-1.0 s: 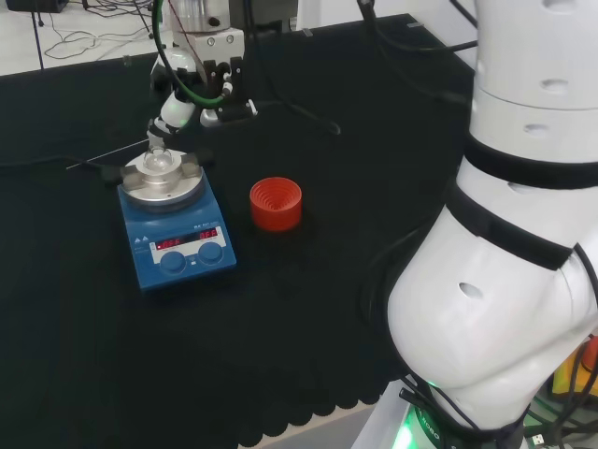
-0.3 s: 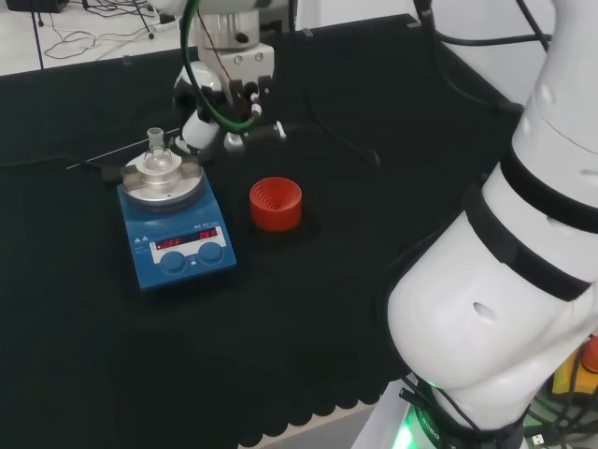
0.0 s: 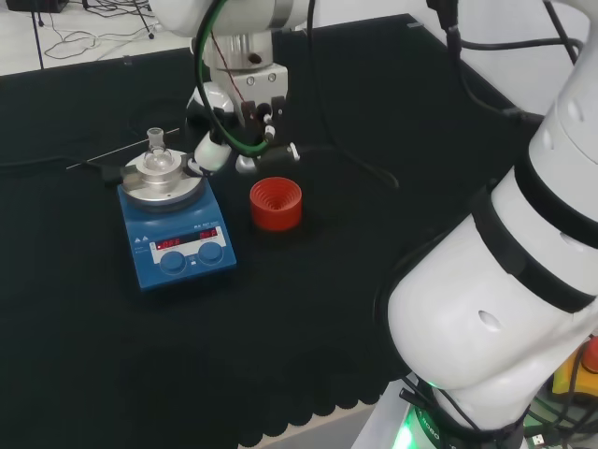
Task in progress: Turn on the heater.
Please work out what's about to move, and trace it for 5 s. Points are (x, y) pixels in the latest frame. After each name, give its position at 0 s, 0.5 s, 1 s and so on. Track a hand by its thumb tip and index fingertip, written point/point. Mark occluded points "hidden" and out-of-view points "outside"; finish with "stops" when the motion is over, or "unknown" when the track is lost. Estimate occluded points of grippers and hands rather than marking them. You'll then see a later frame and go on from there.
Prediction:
robot hand: (189, 167)/(192, 138) (207, 191)/(200, 166) (214, 218)/(201, 194) (211, 239)/(195, 213) (200, 254)/(180, 229) (195, 262)/(173, 242) (195, 268)/(173, 247) (193, 270)/(171, 249) (191, 273)/(168, 253) stops

